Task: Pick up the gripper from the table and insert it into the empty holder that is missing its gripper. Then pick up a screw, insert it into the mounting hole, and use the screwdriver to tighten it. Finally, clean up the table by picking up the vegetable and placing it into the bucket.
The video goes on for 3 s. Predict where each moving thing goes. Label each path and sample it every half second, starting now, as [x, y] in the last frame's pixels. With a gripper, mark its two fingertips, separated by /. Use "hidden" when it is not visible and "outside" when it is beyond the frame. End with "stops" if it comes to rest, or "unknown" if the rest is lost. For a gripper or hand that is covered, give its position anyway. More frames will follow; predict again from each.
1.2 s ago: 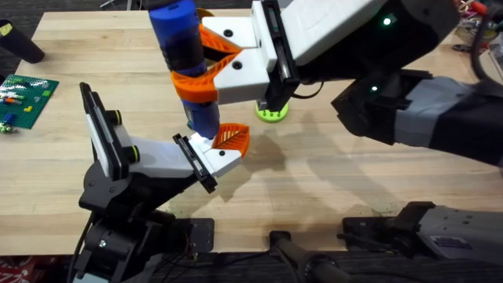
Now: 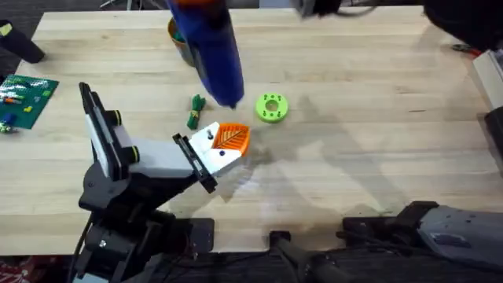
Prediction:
blue electric screwdriver: [207, 30] [255, 42] [302, 55] [320, 72] [330, 90] [334, 92] [335, 94]
right gripper: outside outside [288, 63]/[303, 33] [298, 81]/[309, 55] [309, 103]/[317, 83] [312, 106]/[318, 84] [310, 108]/[314, 85]

